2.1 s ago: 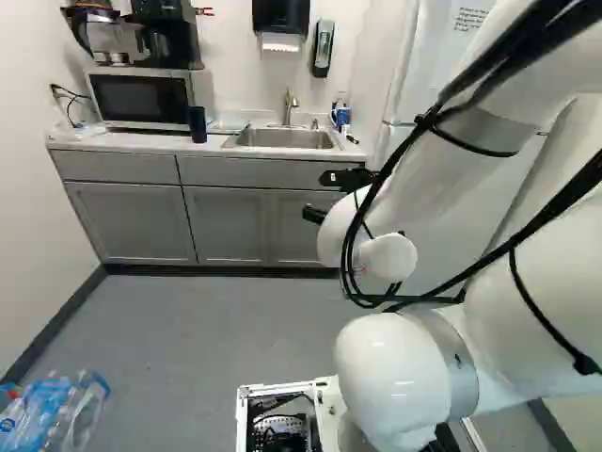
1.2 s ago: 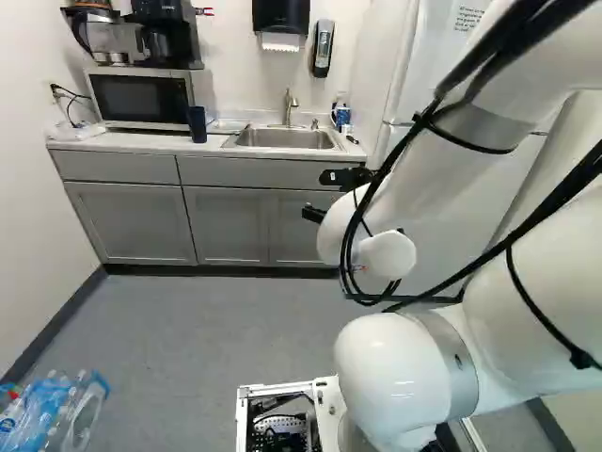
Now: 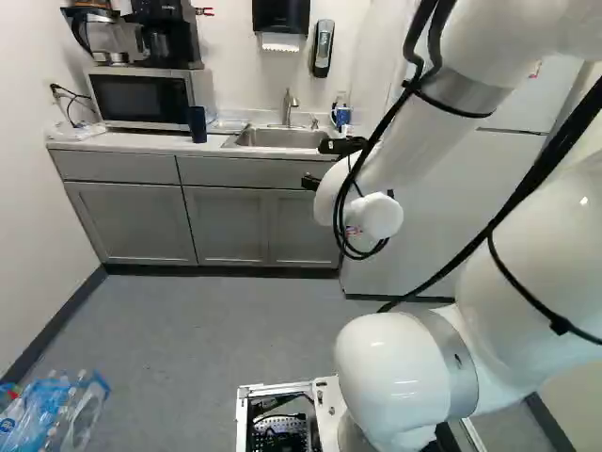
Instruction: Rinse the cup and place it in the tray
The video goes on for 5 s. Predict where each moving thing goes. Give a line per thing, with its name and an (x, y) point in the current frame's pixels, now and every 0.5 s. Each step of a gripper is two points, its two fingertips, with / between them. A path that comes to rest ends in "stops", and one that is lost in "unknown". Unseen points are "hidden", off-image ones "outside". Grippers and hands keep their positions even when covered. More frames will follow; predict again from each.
black gripper with orange tips: (309, 176)/(359, 179) (307, 164)/(357, 167) (302, 153)/(354, 156) (300, 146)/(352, 149) (299, 139)/(350, 142) (298, 131)/(348, 134) (297, 125)/(347, 128) (298, 118)/(348, 121) (299, 109)/(349, 112) (300, 99)/(350, 102) (300, 90)/(350, 93)

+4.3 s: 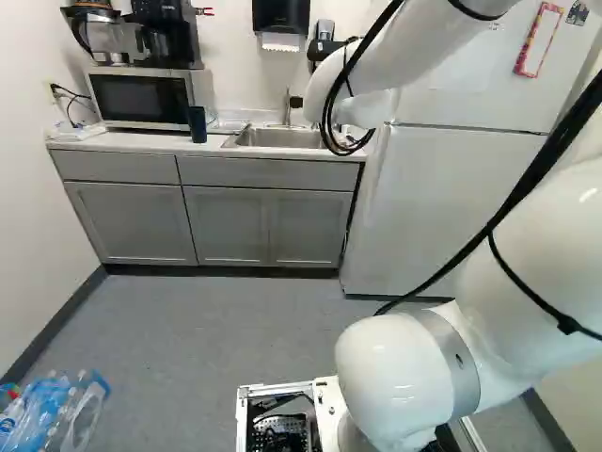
black gripper with orange tips: (300, 103)/(350, 105) (300, 94)/(350, 96) (301, 84)/(351, 87) (301, 75)/(351, 78) (301, 68)/(351, 71) (301, 62)/(351, 65) stops

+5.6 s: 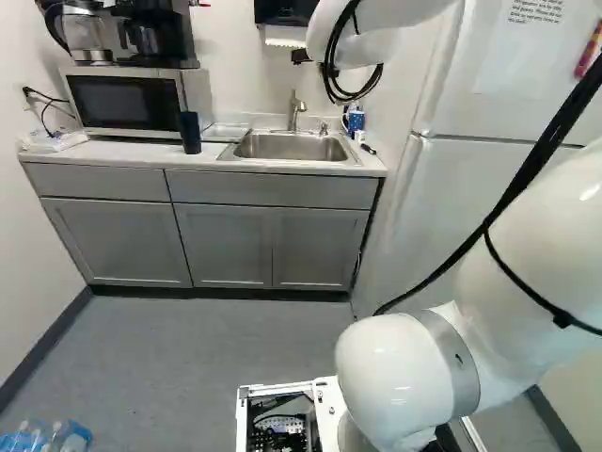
metal faucet handle: (293, 95) (313, 97) (333, 98) (339, 99) stops
black gripper with orange tips: (301, 61)/(351, 64) (301, 61)/(351, 64) (301, 61)/(351, 64) (301, 61)/(351, 64) (301, 61)/(351, 64) (301, 61)/(351, 64) (301, 61)/(351, 64) (301, 61)/(351, 64) (303, 63)/(352, 66) (309, 70)/(354, 73) (310, 77)/(353, 80)

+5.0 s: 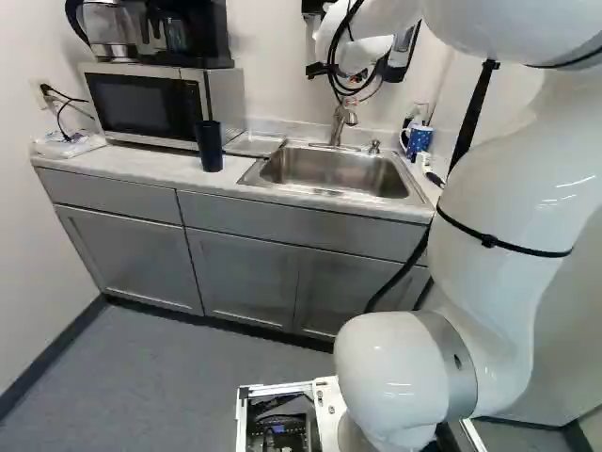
black gripper with orange tips: (310, 77)/(353, 80) (308, 86)/(349, 90) (306, 94)/(345, 99) (305, 100)/(341, 104) (305, 100)/(340, 104) (305, 98)/(340, 102) (305, 93)/(339, 97) (306, 91)/(340, 95) (307, 89)/(342, 94) (313, 89)/(350, 94) (321, 93)/(360, 98)

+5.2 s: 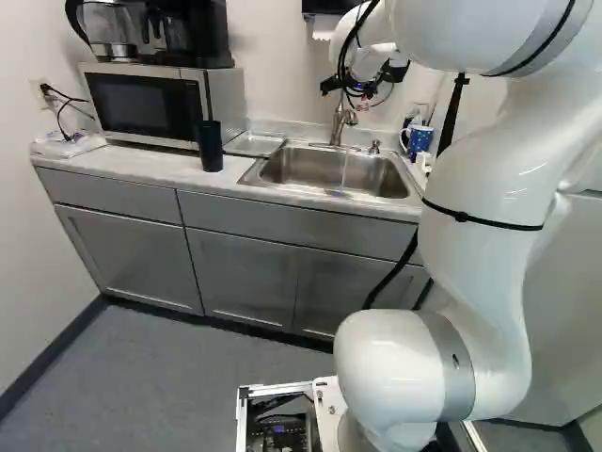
black gripper with orange tips: (324, 95)/(364, 100) (330, 107)/(372, 113) (336, 119)/(380, 125) (338, 133)/(384, 138) (337, 143)/(383, 145) (327, 143)/(372, 145) (312, 142)/(357, 143) (296, 142)/(340, 142) (280, 142)/(323, 141) (264, 141)/(307, 139) (246, 142)/(290, 138)

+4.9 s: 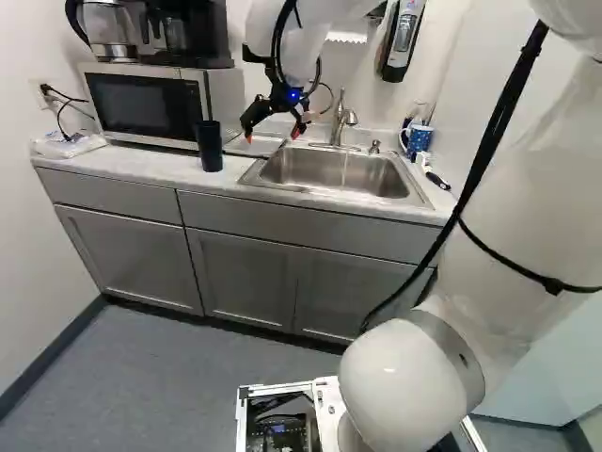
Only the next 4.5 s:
black gripper with orange tips: (249, 142)/(293, 138) (231, 143)/(277, 137) (217, 148)/(261, 141) (207, 151)/(251, 143) (199, 150)/(241, 142) (195, 146)/(235, 141) (193, 143)/(232, 138) (195, 140)/(233, 137) (198, 142)/(236, 138) (198, 145)/(237, 141)

